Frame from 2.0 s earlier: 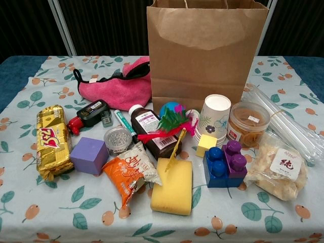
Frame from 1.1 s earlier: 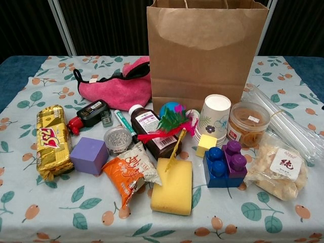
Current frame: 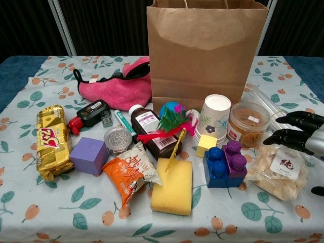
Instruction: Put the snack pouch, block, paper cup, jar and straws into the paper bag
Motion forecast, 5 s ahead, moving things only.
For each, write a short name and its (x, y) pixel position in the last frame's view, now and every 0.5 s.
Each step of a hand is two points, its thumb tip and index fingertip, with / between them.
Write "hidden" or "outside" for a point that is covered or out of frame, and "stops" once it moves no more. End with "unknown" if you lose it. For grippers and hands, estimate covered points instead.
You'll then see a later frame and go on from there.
clear snack pouch: (278, 168) (281, 175) (300, 156) (309, 1) hidden (225, 1) (232, 1) (217, 5) hidden hidden hidden
five-fingered robot hand: (311, 190)/(263, 143) (305, 192)/(269, 161) (323, 159)/(291, 133) outside outside outside outside outside outside outside (314, 118)/(289, 75)

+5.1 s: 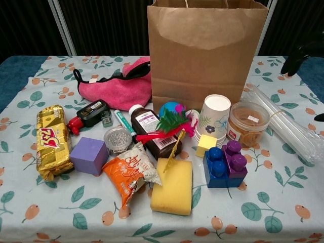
blue and purple block: (225, 166) (225, 166) (225, 166) (225, 166) (226, 168) (228, 154) hidden hidden hidden (223, 1) hidden
small yellow cube: (207, 146) (207, 146) (207, 146) (207, 146) (207, 146) (205, 139) (208, 148) (213, 167) stops
five-fingered robot hand: (314, 118)/(289, 75) (287, 169)/(248, 121) (263, 183)/(229, 130) (246, 184)/(220, 131) (239, 187)/(218, 144) (237, 173)/(221, 136) outside outside outside (236, 4)/(223, 0) outside

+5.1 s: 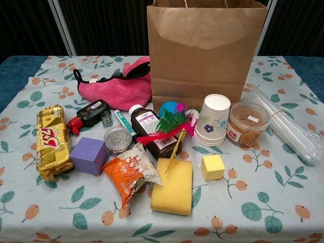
floral paper cup stack: (213, 120) (213, 120) (213, 120) (213, 120) (212, 120) (214, 126) (212, 85) (210, 42) hidden (227, 0) hidden
five-fingered robot hand: outside outside (266, 129)/(247, 79) (239, 135)/(215, 80) (230, 140)/(209, 88) (224, 139)/(212, 102) (221, 97)/(214, 60) (220, 57)/(215, 15) outside outside outside

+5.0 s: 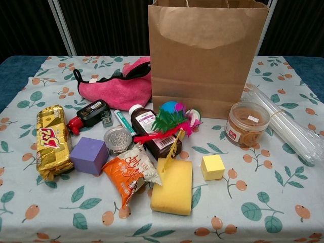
clear jar with brown contents: (248, 125) (248, 125) (248, 125) (248, 125) (248, 125) (245, 127) (247, 121) (256, 108) (270, 0) hidden (233, 1)
five-fingered robot hand: outside (312, 96)/(315, 50) (278, 132)/(277, 91) (259, 136)/(261, 98) (253, 140)/(256, 101) (243, 143)/(247, 107) (244, 138)/(248, 101) (252, 128)/(256, 87) outside outside outside

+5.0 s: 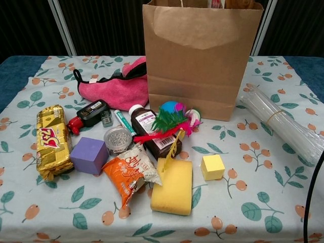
bundle of clear straws: (285, 126) (285, 126) (285, 126) (285, 126) (285, 126) (285, 126) (289, 118) (285, 120) stops
five-fingered robot hand: outside outside outside (290, 119)/(310, 77) (286, 130)/(309, 85) (304, 146)/(303, 86) (318, 132)/(312, 72) outside outside (323, 101)/(269, 93) (323, 114)/(264, 109)

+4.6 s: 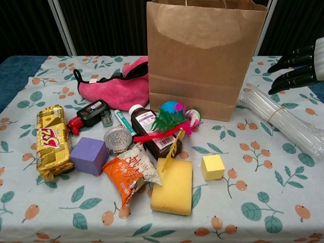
bundle of clear straws: (285, 121) (285, 121) (285, 121) (284, 121) (278, 122) (255, 126) (259, 127) (259, 127) (266, 125) (274, 117) (282, 74)
five-fingered robot hand: (323, 101)/(269, 93) (322, 117)/(263, 113) (323, 121)/(264, 117) (321, 125)/(261, 123) (297, 129)/(239, 129) (260, 124)/(204, 113) (289, 111)/(229, 97) (296, 134)/(237, 125) (290, 142)/(256, 138) (295, 135)/(272, 130) (310, 82)/(297, 77)

